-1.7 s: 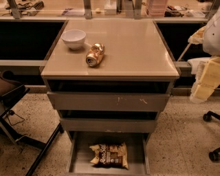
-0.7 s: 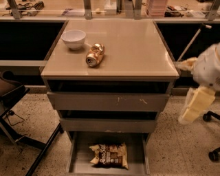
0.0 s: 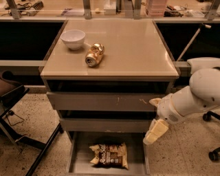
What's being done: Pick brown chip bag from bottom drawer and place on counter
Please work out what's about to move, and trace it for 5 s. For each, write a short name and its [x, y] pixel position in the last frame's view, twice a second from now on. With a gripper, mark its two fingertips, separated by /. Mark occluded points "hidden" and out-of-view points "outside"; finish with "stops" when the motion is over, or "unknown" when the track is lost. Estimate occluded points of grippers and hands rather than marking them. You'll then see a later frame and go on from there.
robot gripper with yellow fingers: [146, 142]/[150, 101] [145, 139]/[151, 99] [141, 147]/[148, 108] [135, 159]/[144, 122] [129, 172]/[139, 135] [124, 163]/[137, 131] [119, 155]/[135, 127] [112, 149]/[133, 126] [111, 149]/[131, 127] [108, 152]/[127, 132] [106, 153]/[124, 134]

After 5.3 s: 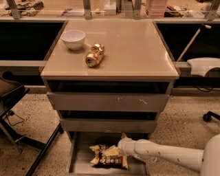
brown chip bag: [110, 156] [110, 156] [110, 155] [110, 154] [110, 154] [110, 155] [110, 155] [113, 146] [116, 144] [118, 145] [125, 150]
robot gripper with yellow fingers: [104, 153]/[123, 134] [104, 156]/[123, 138] [104, 162]/[123, 145] [104, 164]/[123, 146] [104, 164]/[123, 146] [109, 161]/[121, 149] [112, 158]/[119, 152] [113, 150]/[120, 144] [116, 147]/[122, 142] [120, 149]/[126, 143] [128, 155]/[134, 150]

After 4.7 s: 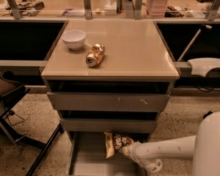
brown chip bag: [119, 145] [128, 152] [137, 158] [143, 163] [141, 163] [141, 172] [146, 175] [151, 175] [152, 174] [155, 170] [156, 162]
robot gripper with yellow fingers: [121, 150]/[127, 144] [131, 158]/[138, 152] [141, 166]/[148, 161] [148, 172]/[155, 166] [147, 171]/[154, 166] outside outside outside outside outside [160, 175]/[176, 173]

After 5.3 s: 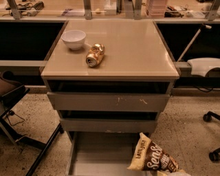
brown chip bag: [154, 159] [164, 145] [194, 137] [196, 139] [191, 132] [176, 133] [156, 141] [148, 144] [133, 136] [123, 136] [119, 135]
robot gripper with yellow fingers: [158, 173]/[175, 170] [167, 159]/[182, 156] [192, 150]/[206, 146] [194, 152]/[208, 148] [189, 140]/[202, 137] [171, 140]/[185, 137] [152, 151]/[165, 147] [145, 154]/[158, 150] [133, 145]/[144, 141] [124, 145]/[136, 141] [121, 144]/[133, 140]

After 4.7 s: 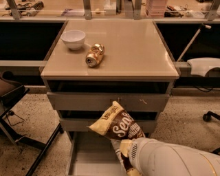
brown chip bag: [120, 135] [119, 135] [118, 134] [117, 134] [117, 135] [134, 145] [134, 155] [124, 162] [113, 165] [99, 175] [100, 175]
robot gripper with yellow fingers: [122, 145]/[133, 141] [121, 144]/[132, 140] [120, 143]/[131, 139] [119, 142]/[130, 138] [119, 143]/[130, 139] [136, 155]/[146, 148] [136, 166]/[146, 158] [129, 172]/[137, 165] [120, 171]/[128, 163] outside outside

